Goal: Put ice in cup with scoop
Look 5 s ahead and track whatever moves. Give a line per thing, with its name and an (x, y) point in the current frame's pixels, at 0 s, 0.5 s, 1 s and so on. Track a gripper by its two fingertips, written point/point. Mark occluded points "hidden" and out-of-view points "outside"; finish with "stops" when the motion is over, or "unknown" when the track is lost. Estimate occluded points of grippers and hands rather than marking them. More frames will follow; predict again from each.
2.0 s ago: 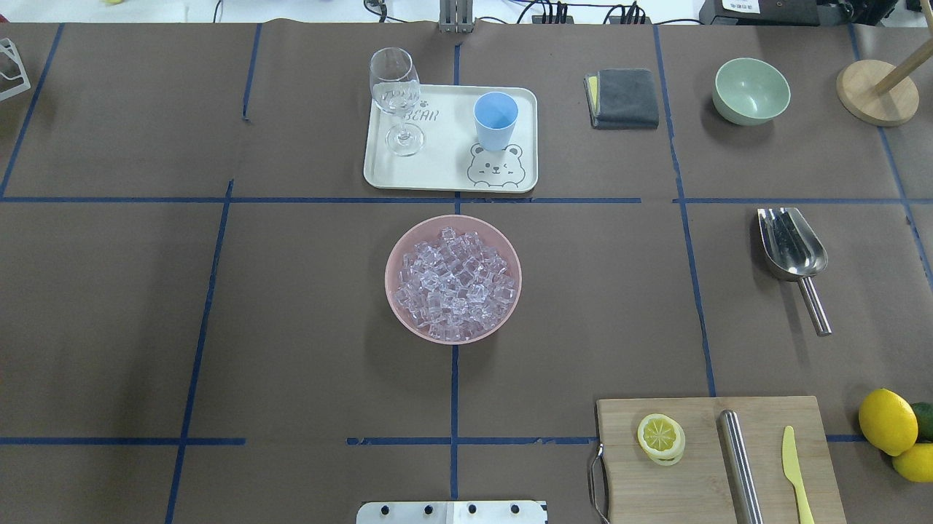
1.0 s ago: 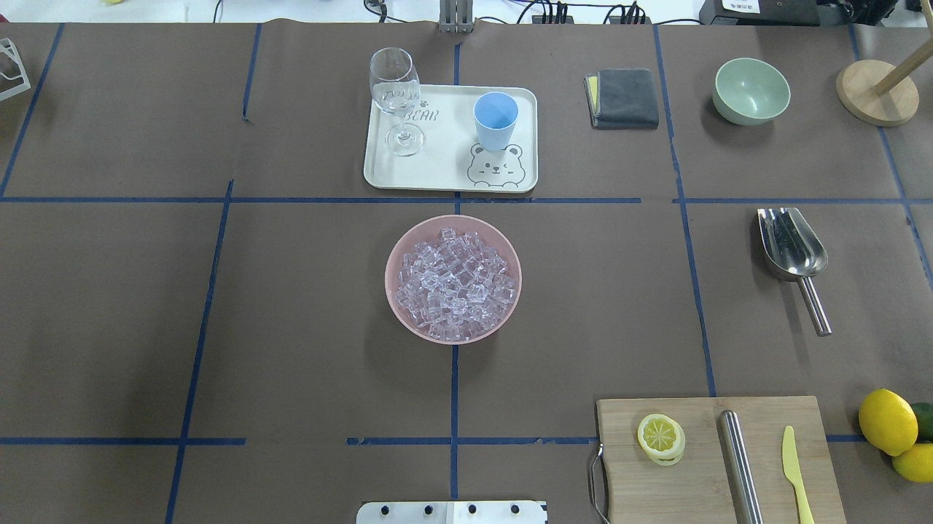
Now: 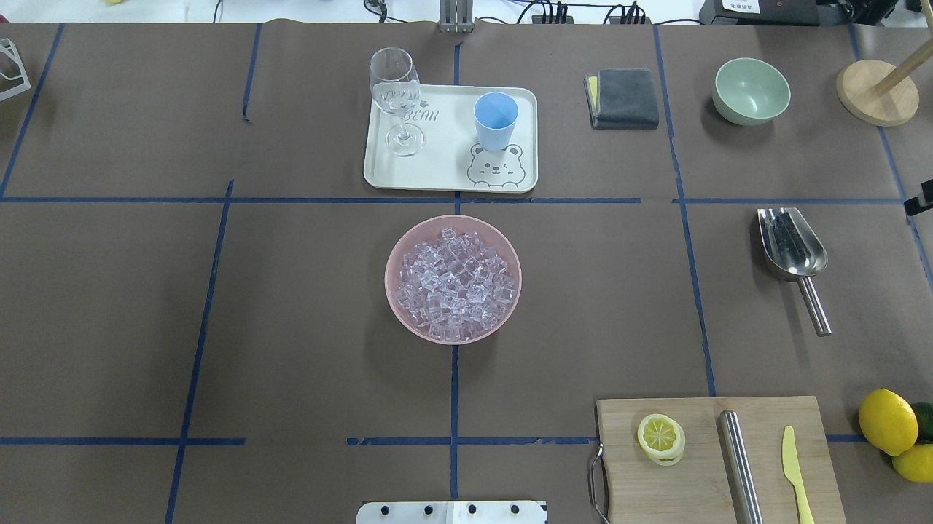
metal scoop: (795, 256) (795, 256) (795, 256) (795, 256) (795, 256) (795, 255) (801, 250) (806, 244) (804, 223) (789, 171) (774, 119)
robot's left gripper: outside outside/(18, 167) outside/(23, 169) outside/(24, 169) outside/(24, 169) outside/(25, 168) outside/(26, 167) (4, 125)/(32, 168) (39, 136)/(63, 180) (94, 156)/(111, 202) (111, 146)/(128, 192)
robot's right gripper: (909, 211)/outside (830, 252)/(878, 258) (785, 286)/(836, 286) (781, 306)/(834, 304) (776, 313)/(826, 311) (780, 315)/(816, 314) (786, 316)/(813, 316) (799, 318)/(811, 318) (814, 293)/(827, 292) (819, 260)/(832, 259) (809, 201)/(822, 196)

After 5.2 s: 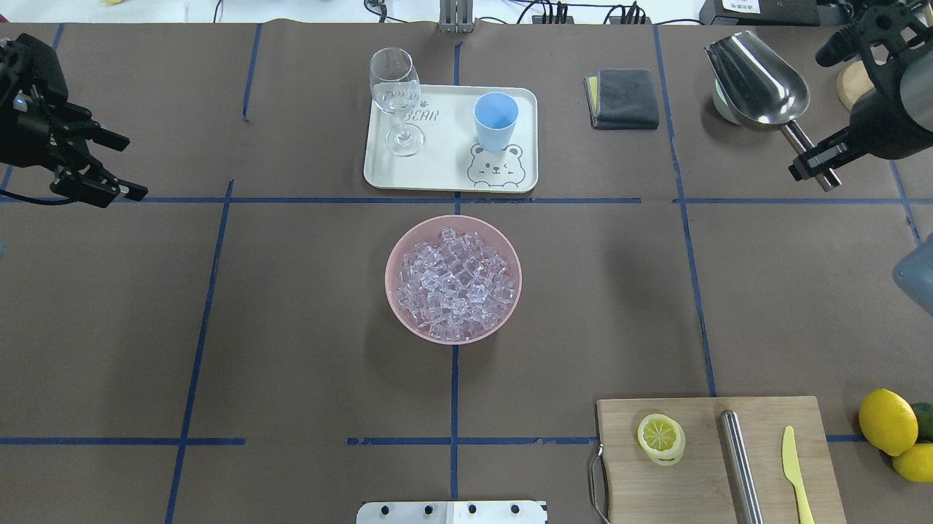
metal scoop: (767, 93) (722, 103) (668, 197) (643, 233) (641, 227) (641, 226) (640, 226) (636, 224) (632, 223) (623, 225) (612, 227)
robot's left gripper: (130, 147)/(146, 193) (206, 170)/(216, 219) (307, 200)/(318, 253) (366, 245)/(378, 298) (366, 255)/(376, 308) (369, 264)/(378, 316) (380, 296)/(387, 347) (389, 299)/(396, 351) (388, 283)/(398, 334) (383, 273)/(392, 324) (385, 274)/(394, 325)
robot's right gripper: (792, 175)/(805, 168) (764, 199)/(773, 187) (741, 248)/(748, 234) (722, 265)/(727, 250) (725, 259)/(730, 244) (726, 257)/(731, 242) (724, 257)/(729, 241) (722, 256)/(727, 240) (717, 254)/(722, 238) (713, 255)/(717, 239) (703, 250)/(705, 234)

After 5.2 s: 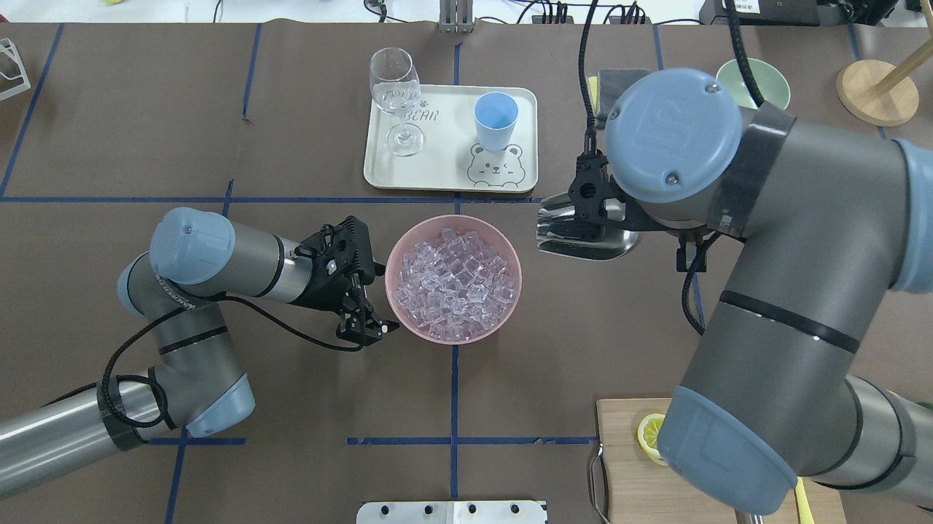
metal scoop: (606, 229) (590, 230) (570, 242) (560, 247) (542, 249) hidden hidden (526, 246) (517, 251) (508, 256) (498, 262)
robot's right gripper: (696, 232)/(696, 216) (675, 205)/(672, 189) (648, 216)/(644, 201) (637, 218)/(632, 203) (621, 207)/(616, 192) (619, 203)/(613, 188) (618, 211)/(612, 196) (607, 223)/(601, 208) (595, 230)/(589, 216) (584, 238)/(579, 224) (578, 246)/(572, 232)

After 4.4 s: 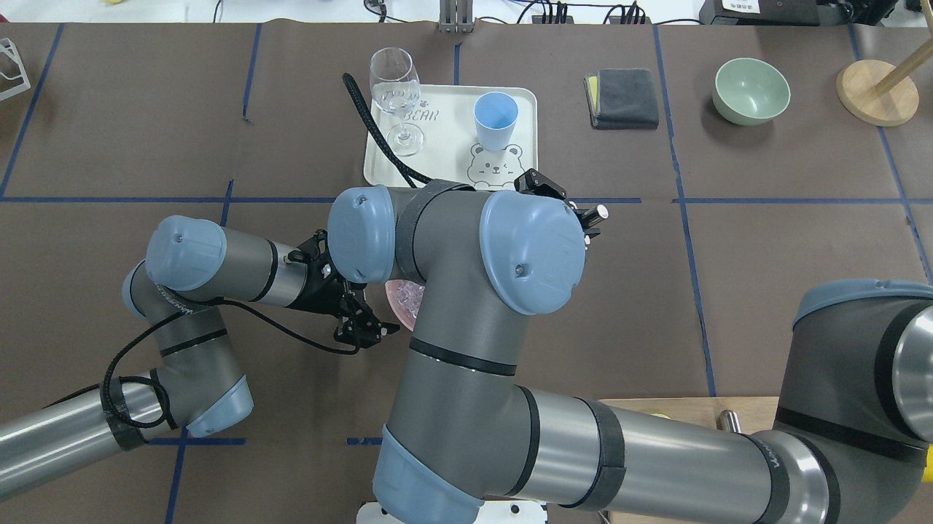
metal scoop: (510, 255) (500, 261) (492, 266) (484, 270) (477, 272) (474, 271) (475, 268) (479, 262) (487, 253) (495, 244) (510, 211)
clear ice cube: (410, 295) hidden hidden hidden (395, 297) (399, 297) (397, 297) (382, 304) (366, 314) (351, 325) (340, 329)
robot's right gripper: (585, 237)/(580, 222) (579, 244)/(573, 230) (572, 252)/(566, 238) (560, 258)/(555, 245) (556, 264)/(551, 250) (562, 265)/(559, 252) (559, 270)/(557, 257) (558, 266)/(557, 253) (566, 264)/(565, 251) (575, 256)/(575, 243) (585, 243)/(588, 229)

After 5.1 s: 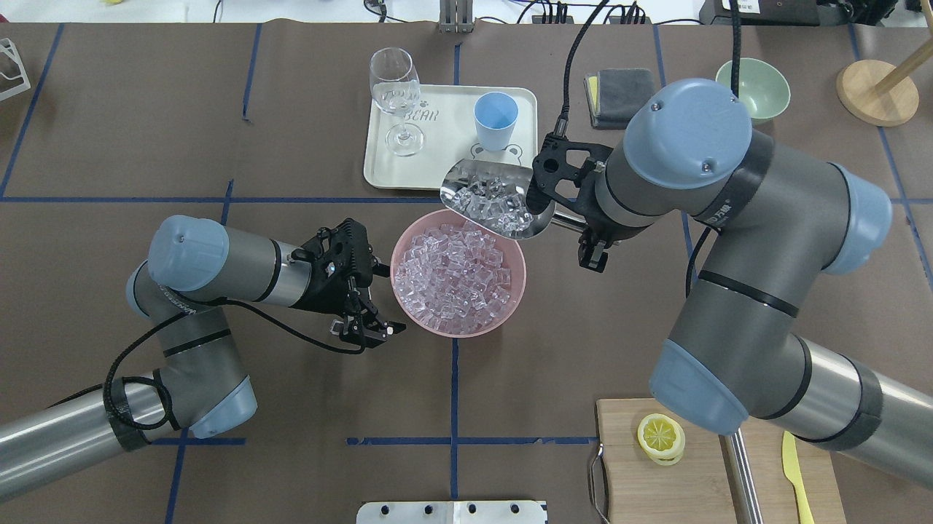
metal scoop: (512, 204) (518, 178) (551, 160) (587, 143) (571, 125) (536, 115) (525, 121) (521, 127) (519, 127) hidden hidden
robot's left gripper: (393, 275)/(401, 327) (380, 271)/(388, 323) (336, 245)/(345, 296) (295, 214)/(305, 264) (257, 176)/(267, 226) (218, 154)/(230, 202) (205, 144)/(218, 192) (201, 145)/(215, 191) (199, 145)/(213, 191) (195, 150)/(208, 196) (194, 151)/(208, 197)
robot's right gripper: (584, 242)/(588, 228) (585, 231)/(592, 219) (604, 231)/(611, 218) (642, 208)/(651, 197) (616, 185)/(626, 175) (582, 170)/(592, 161) (570, 173)/(580, 165) (572, 182)/(582, 173) (579, 182)/(588, 173) (588, 170)/(598, 160) (595, 152)/(605, 141)

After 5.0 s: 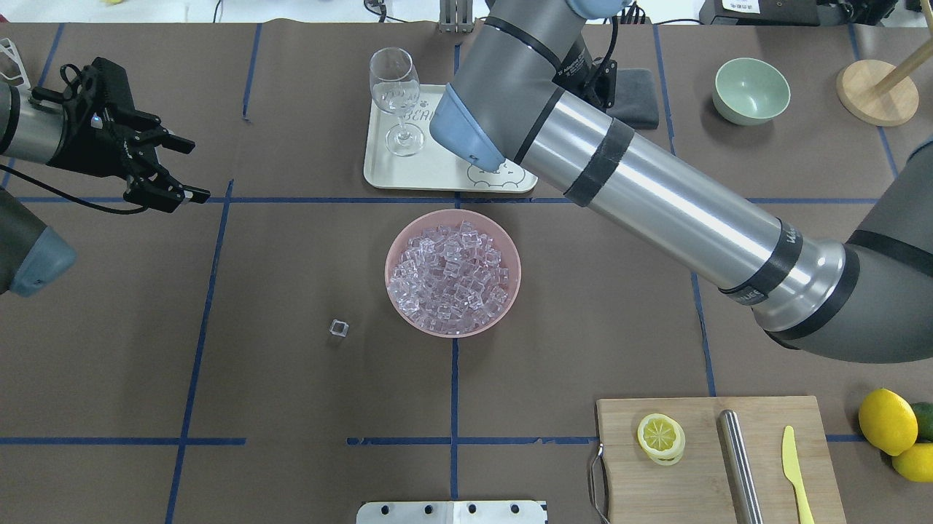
metal scoop: hidden hidden hidden hidden (655, 124) (700, 125) (738, 119) (785, 112) (848, 116) (861, 153) (852, 195)
robot's left gripper: (194, 151)/(208, 197) (195, 152)/(208, 198) (196, 153)/(209, 199) (182, 151)/(197, 196) (143, 145)/(162, 190) (123, 138)/(148, 179) (56, 104)/(96, 141) (31, 109)/(76, 140) (20, 106)/(67, 136) (14, 120)/(64, 145) (17, 131)/(68, 151)
robot's right gripper: (594, 152)/(604, 142) (604, 146)/(613, 135) (614, 139)/(623, 127) (653, 149)/(662, 138) (724, 179)/(733, 167) (770, 196)/(780, 186) (783, 188)/(794, 179) (816, 183)/(829, 177) (857, 194)/(870, 193) (864, 222)/(878, 223) (845, 266)/(859, 267)

